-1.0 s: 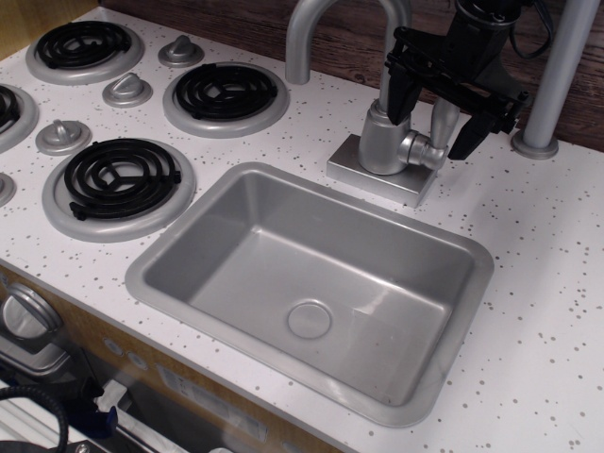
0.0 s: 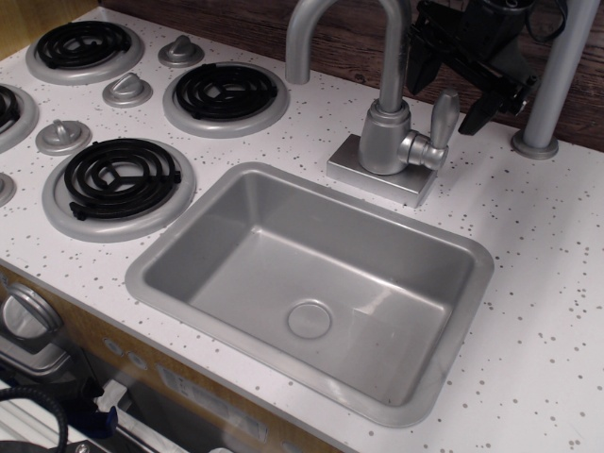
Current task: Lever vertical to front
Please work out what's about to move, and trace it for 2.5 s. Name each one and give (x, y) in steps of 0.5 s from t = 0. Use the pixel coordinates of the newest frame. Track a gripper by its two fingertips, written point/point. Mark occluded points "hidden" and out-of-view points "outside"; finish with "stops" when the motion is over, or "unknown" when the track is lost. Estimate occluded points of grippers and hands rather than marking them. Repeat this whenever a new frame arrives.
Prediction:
silver faucet lever: (441, 130) (441, 130) (439, 132) (430, 149) (421, 173) (421, 175)
black robot gripper: (412, 93)/(463, 133) (426, 100)/(463, 130) (427, 109)/(452, 127) (413, 140)/(440, 156) (400, 179)/(428, 193) (390, 176)/(431, 196)

